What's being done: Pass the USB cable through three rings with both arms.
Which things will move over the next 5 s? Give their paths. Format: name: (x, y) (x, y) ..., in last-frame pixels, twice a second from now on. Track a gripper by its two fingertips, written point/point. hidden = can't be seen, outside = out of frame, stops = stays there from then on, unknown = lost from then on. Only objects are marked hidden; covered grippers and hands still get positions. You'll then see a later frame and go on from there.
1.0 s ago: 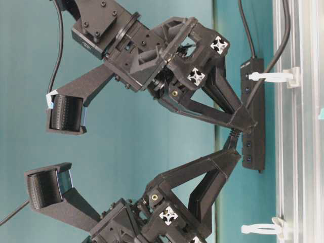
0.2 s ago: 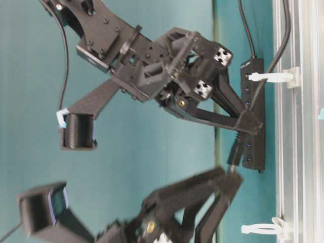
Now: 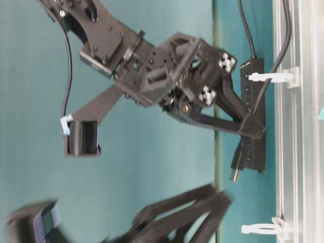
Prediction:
black USB cable: (263, 90) (270, 103) (272, 111) (274, 112) (276, 114) (277, 115) (279, 117) (283, 122) (288, 124) stops
right gripper: (265, 132)/(261, 136) (269, 157)/(269, 153) (272, 175)/(273, 170) (276, 178)/(277, 172) (278, 183)/(278, 178) (280, 183)/(280, 177) (280, 189)/(281, 183) (277, 205)/(278, 199) (275, 216)/(277, 211) (276, 217)/(278, 212) (276, 223)/(278, 217)

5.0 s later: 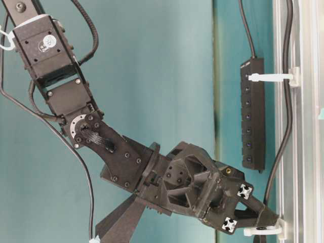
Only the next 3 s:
right gripper: (276, 223)/(278, 217) (276, 223)/(279, 217) (277, 224)/(279, 219) (277, 225)/(279, 220) (276, 226)/(279, 221) (275, 229)/(278, 224) (289, 231)/(291, 223)

